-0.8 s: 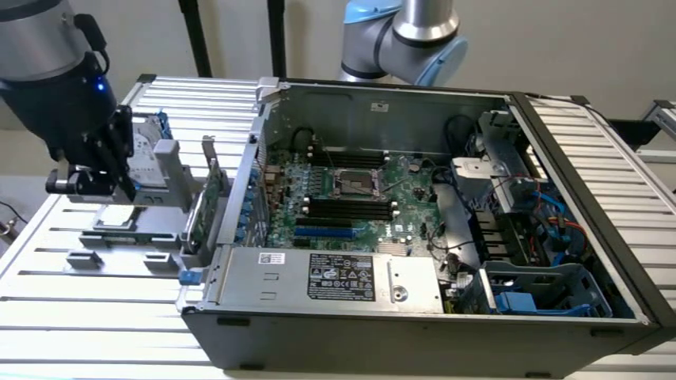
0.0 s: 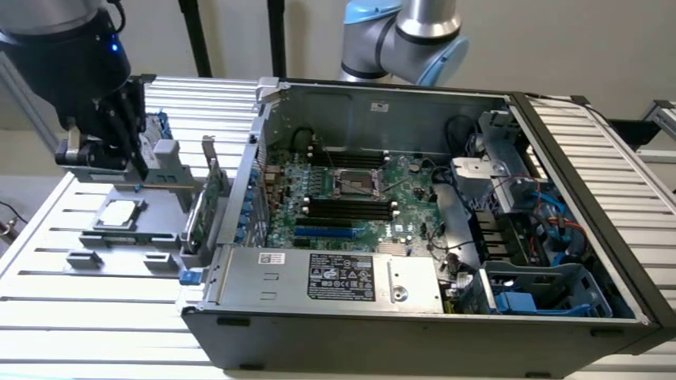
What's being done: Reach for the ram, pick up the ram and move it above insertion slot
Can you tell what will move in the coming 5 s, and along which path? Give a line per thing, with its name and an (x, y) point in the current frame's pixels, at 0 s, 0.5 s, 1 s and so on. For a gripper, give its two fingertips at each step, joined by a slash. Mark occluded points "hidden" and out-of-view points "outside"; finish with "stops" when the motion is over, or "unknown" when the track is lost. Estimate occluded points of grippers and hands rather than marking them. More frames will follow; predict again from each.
green RAM stick: (134, 177) (148, 166) (165, 159) (186, 158) (208, 157) (229, 157) (249, 155) (268, 152) (285, 148) (301, 143) (316, 138)
gripper: (140, 178)/(139, 180) (156, 165)/(155, 168) (175, 158)/(174, 160) (196, 156)/(196, 158) (218, 156)/(217, 158) (239, 156)/(239, 158) (260, 155)/(260, 158) (279, 153)/(279, 155) (296, 148)/(296, 150) (310, 144)/(310, 146) (324, 139)/(324, 141)

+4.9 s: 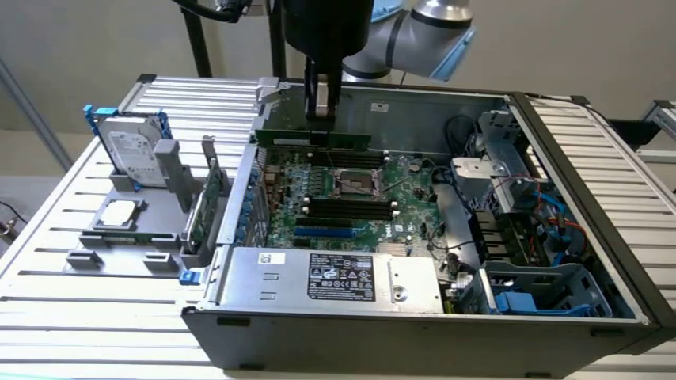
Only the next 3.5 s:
green RAM stick: (314, 139) (325, 134) (336, 130) (346, 128) (354, 125) (356, 122) stops
gripper: (322, 140)/(322, 142) (334, 135)/(334, 136) (345, 130)/(345, 132) (355, 127)/(355, 129) (362, 125)/(362, 127) (365, 122)/(365, 124) (367, 119)/(367, 120) (368, 116)/(368, 118)

